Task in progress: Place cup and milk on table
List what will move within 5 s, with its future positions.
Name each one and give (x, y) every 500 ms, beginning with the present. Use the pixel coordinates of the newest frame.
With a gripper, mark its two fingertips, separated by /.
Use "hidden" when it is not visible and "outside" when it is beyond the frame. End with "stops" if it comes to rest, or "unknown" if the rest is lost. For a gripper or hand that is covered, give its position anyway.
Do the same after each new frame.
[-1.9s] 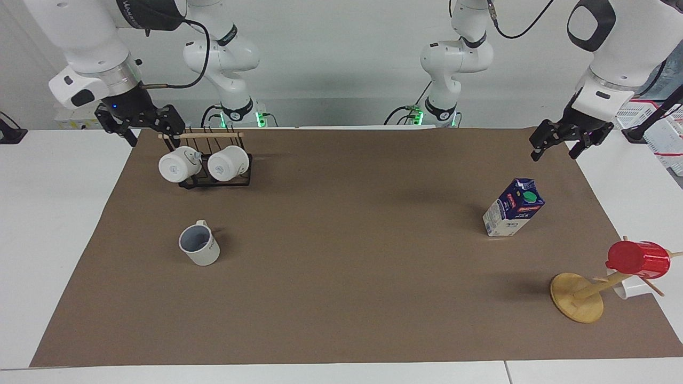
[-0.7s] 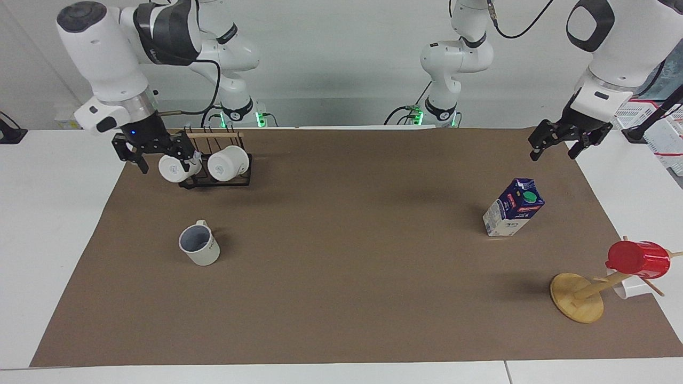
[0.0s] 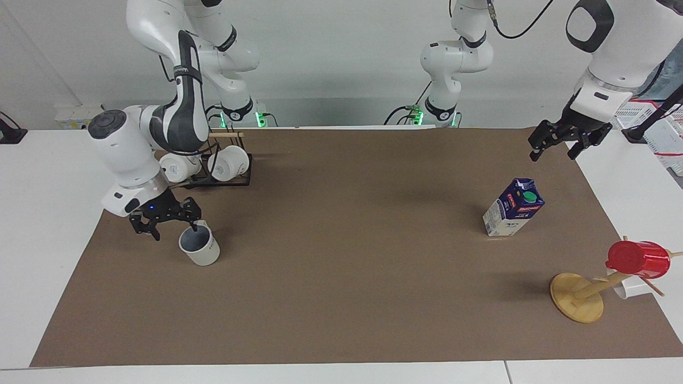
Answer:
white mug with grey interior: (200, 243) (200, 243) (201, 242) (219, 231) (268, 220) (313, 214) (323, 215) stops
blue and white milk carton: (513, 208) (513, 208) (513, 208) (513, 208) (513, 208) (520, 204) (512, 200) (472, 198) (408, 205) (375, 211) (363, 214)
left gripper: (158, 239)/(196, 229) (163, 248)/(197, 236) (179, 249)/(192, 243) (200, 238)/(209, 232) (251, 227)/(259, 221) (299, 220)/(306, 215) (309, 221)/(316, 217) (308, 226)/(319, 221) (280, 227)/(309, 220) (216, 197)/(259, 192) (169, 160)/(212, 162)
right gripper: (534, 160)/(571, 158) (527, 174)/(563, 173) (517, 189)/(550, 187) (515, 192)/(544, 190) (518, 193)/(535, 192) (529, 187)/(539, 186) (522, 179)/(531, 179) (480, 177)/(490, 177) (411, 182)/(420, 182) (373, 189)/(383, 189) (360, 193)/(370, 193)

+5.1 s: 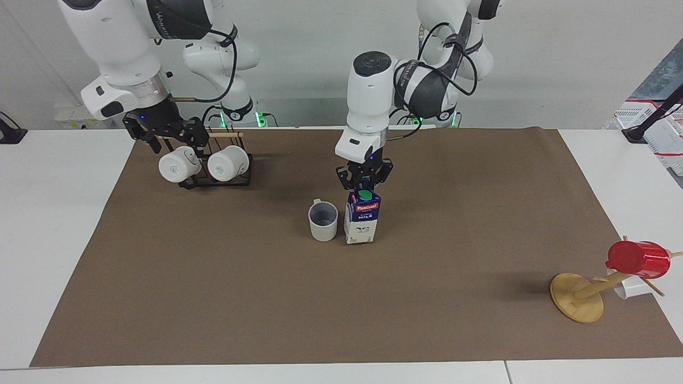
left gripper: (158, 151)/(201, 156) (124, 137)/(168, 142) (124, 137)/(168, 142) (125, 140)/(169, 144) stops
right gripper: (359, 193)/(368, 193) (353, 193)/(368, 192) (357, 190)/(385, 188) (385, 186)/(419, 179) (443, 180)/(479, 173) (508, 162)/(544, 160) (531, 146)/(570, 145) (542, 145)/(582, 143) stops

